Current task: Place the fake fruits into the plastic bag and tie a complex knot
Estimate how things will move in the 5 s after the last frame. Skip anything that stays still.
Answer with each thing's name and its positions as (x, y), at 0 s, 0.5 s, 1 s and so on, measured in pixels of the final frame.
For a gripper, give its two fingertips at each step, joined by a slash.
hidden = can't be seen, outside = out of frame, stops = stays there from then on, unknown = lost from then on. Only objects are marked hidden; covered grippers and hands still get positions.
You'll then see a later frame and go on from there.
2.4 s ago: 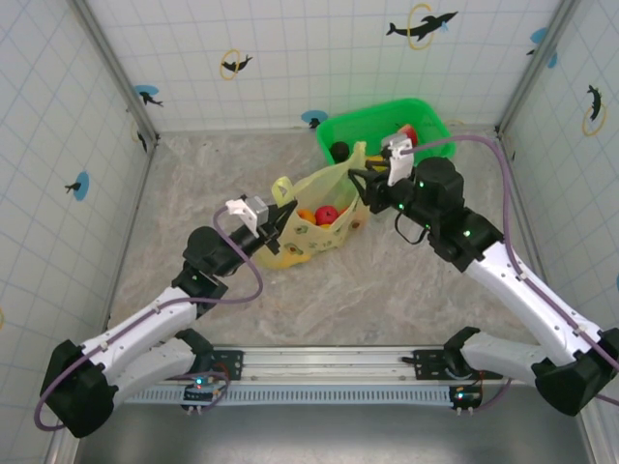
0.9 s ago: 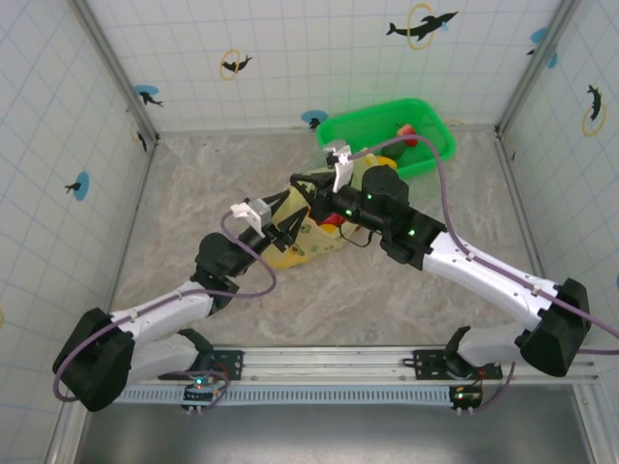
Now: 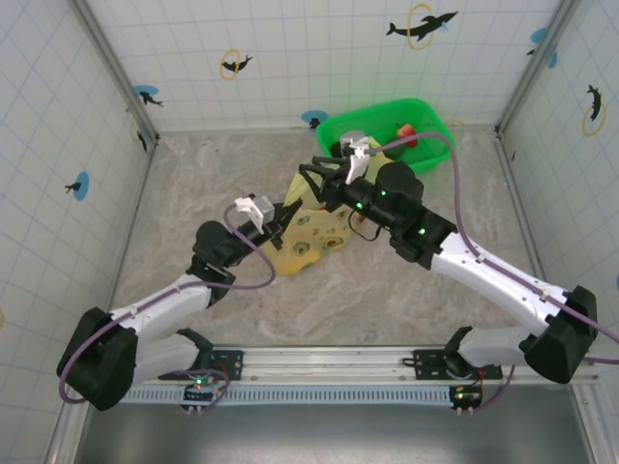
yellow avocado-print plastic bag: (321, 212) (316, 206) (315, 206) (310, 209) (309, 214) (313, 219) (312, 223) (310, 222) (311, 222) (306, 228) (305, 234)
red fake apple: (324, 222) (315, 226) (312, 228) (307, 230) (305, 236) (307, 241) stops
fake orange: (302, 220) (293, 228) (290, 230) (286, 233) (287, 236) (294, 236) (295, 237) (299, 235) stops
yellow fake mango: (299, 261) (292, 258) (289, 259) (284, 263) (283, 265) (282, 265) (277, 267) stops
robot's left gripper: (301, 201)/(301, 201) (278, 197)/(278, 197) (273, 198)/(273, 198) (271, 199)/(271, 199) (257, 191)/(257, 191) (264, 193)/(264, 193) (266, 195)/(266, 195) (268, 198)/(268, 198) (269, 199)/(269, 199) (275, 195)/(275, 195) (302, 202)/(302, 202)
robot's right gripper: (302, 167)/(313, 161) (349, 148)/(366, 136) (351, 152)/(369, 142) (342, 129)/(342, 129) (354, 132)/(354, 132) (349, 165)/(368, 151) (358, 220)/(379, 189) (343, 188)/(361, 156) (341, 179)/(346, 165) (327, 189)/(327, 189) (307, 194)/(307, 194)

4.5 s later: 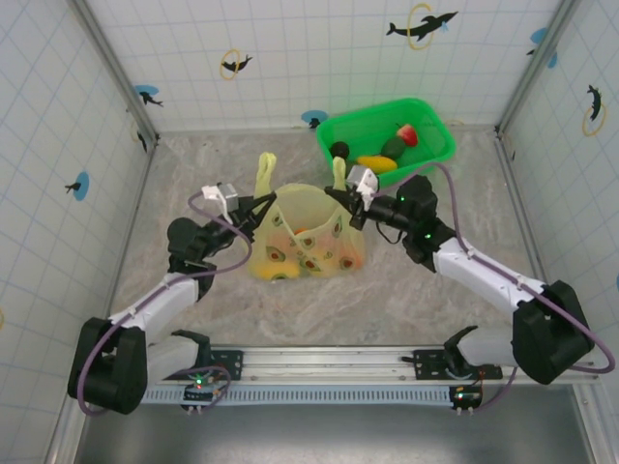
robot's left gripper: (274, 196)/(274, 196) (302, 201)/(302, 201) (301, 203)/(305, 209) (299, 200)/(306, 213) (298, 198)/(306, 214) (298, 198)/(307, 215) (304, 210)/(305, 213) (298, 209)/(298, 209) stops
robot's right gripper: (327, 188)/(327, 188) (307, 194)/(307, 194) (306, 204)/(306, 204) (305, 208)/(305, 208) (305, 208)/(305, 208) (304, 212)/(304, 212) (303, 216)/(303, 216) (310, 221)/(313, 205) (321, 191)/(332, 173) (300, 175)/(312, 163) (314, 177)/(315, 177)

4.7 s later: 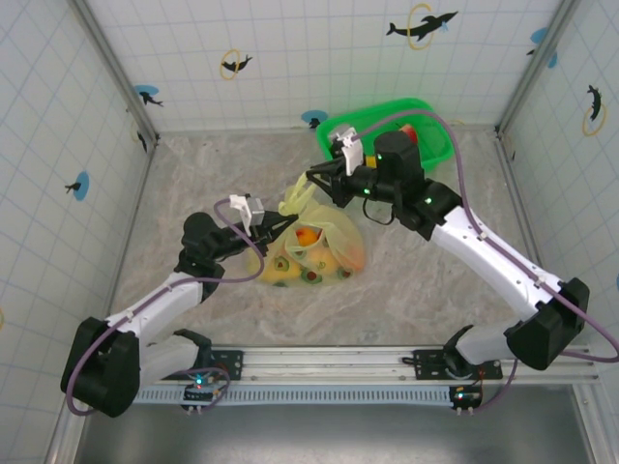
robot's left gripper: (297, 216)/(297, 216) (294, 210)/(294, 210) (294, 213)/(294, 213) (296, 213)/(296, 213) (290, 206)/(290, 207) (289, 208)/(289, 208) (290, 209)/(290, 209) (289, 206)/(294, 214) (289, 201)/(297, 216) (293, 208)/(293, 208) (293, 209)/(293, 209)
robot's right gripper: (308, 175)/(311, 172) (322, 211)/(322, 211) (314, 235)/(314, 234) (335, 191)/(335, 191) (324, 205)/(324, 205) (301, 236)/(301, 236) (307, 219)/(308, 219) (311, 215)/(311, 215) (303, 224)/(303, 224) (299, 224)/(299, 224) (305, 230)/(313, 219)

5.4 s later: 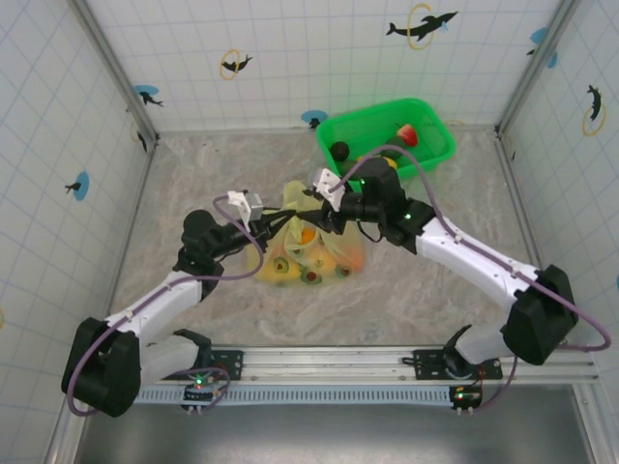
yellow avocado-print plastic bag: (308, 241) (308, 241) (308, 238) (313, 233) (316, 231) (313, 232) (311, 233) (310, 236) (311, 242) (310, 244) (309, 246)
fake orange: (305, 236) (306, 236) (308, 232) (312, 226) (315, 226) (315, 229) (315, 233) stops
yellow fake mango: (280, 271) (280, 271) (280, 270) (283, 259) (286, 255) (286, 262) (287, 268) (291, 274) (296, 279) stops
robot's left gripper: (294, 211)/(294, 211) (294, 213)/(294, 213) (290, 207)/(294, 216) (276, 197)/(288, 216) (271, 198)/(288, 218) (298, 212)/(301, 219) (288, 208)/(288, 208) (285, 208)/(285, 208) (282, 205)/(293, 221) (252, 179)/(271, 192) (292, 194)/(302, 212)
robot's right gripper: (298, 215)/(305, 195) (291, 223)/(292, 213) (294, 215)/(295, 215) (303, 199)/(303, 198) (310, 205)/(310, 205) (306, 211)/(306, 211) (312, 203)/(312, 203) (318, 197)/(318, 195) (310, 208)/(310, 207) stops

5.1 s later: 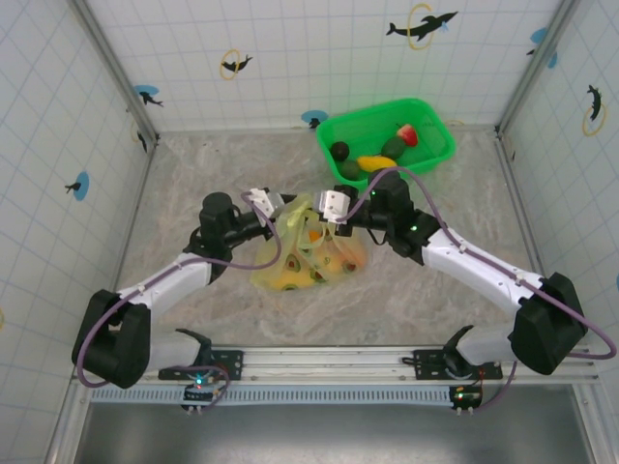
robot's left gripper: (296, 198)/(306, 218) (302, 204)/(310, 224) (308, 210)/(308, 210) (303, 212)/(303, 212) (297, 212)/(297, 212) (297, 210)/(297, 210) stops
robot's right gripper: (306, 207)/(306, 206) (305, 206)/(305, 206) (305, 208)/(305, 208) (313, 223)/(319, 206) (299, 254)/(311, 235) (284, 247)/(300, 231) (285, 235)/(298, 224) (282, 239)/(296, 228) (291, 231)/(294, 229) (289, 235)/(297, 229) (294, 233)/(294, 232)

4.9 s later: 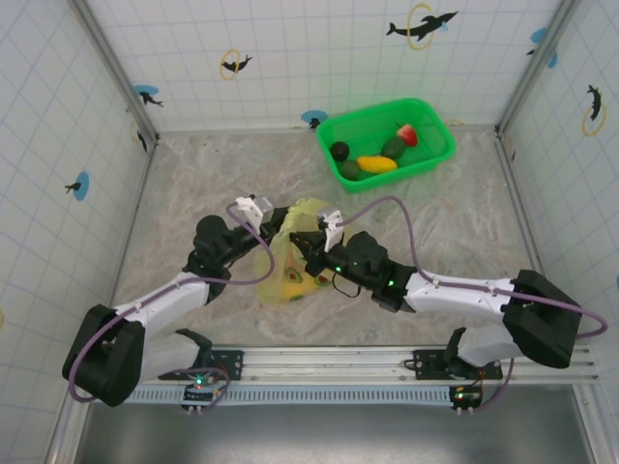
yellow avocado-print plastic bag: (306, 251) (301, 248) (305, 245) (311, 236) (324, 239) (334, 241) stops
red fake apple: (311, 251) (304, 254) (298, 260) (298, 262) (319, 264) (334, 266) (338, 265) stops
fake orange: (309, 240) (306, 242) (303, 244) (298, 243) (312, 247) (320, 249) stops
yellow fake mango: (299, 286) (301, 285) (304, 282) (317, 272) (339, 264) (357, 258) (364, 256) (365, 262) stops
robot's left gripper: (295, 209)/(295, 209) (280, 196)/(280, 196) (279, 198)/(280, 198) (276, 177)/(276, 177) (273, 199)/(273, 200) (246, 213)/(246, 213) (254, 215)/(254, 215) (232, 202)/(263, 209) (222, 180)/(257, 188) (179, 243)/(211, 235) (184, 249)/(215, 242)
robot's right gripper: (292, 235)/(293, 234) (318, 229)/(319, 229) (344, 224)/(344, 224) (355, 194)/(355, 194) (376, 211)/(376, 211) (401, 225)/(401, 225) (409, 228)/(412, 228) (395, 201)/(426, 202) (404, 188)/(440, 185) (436, 237)/(468, 243) (421, 237)/(454, 238)

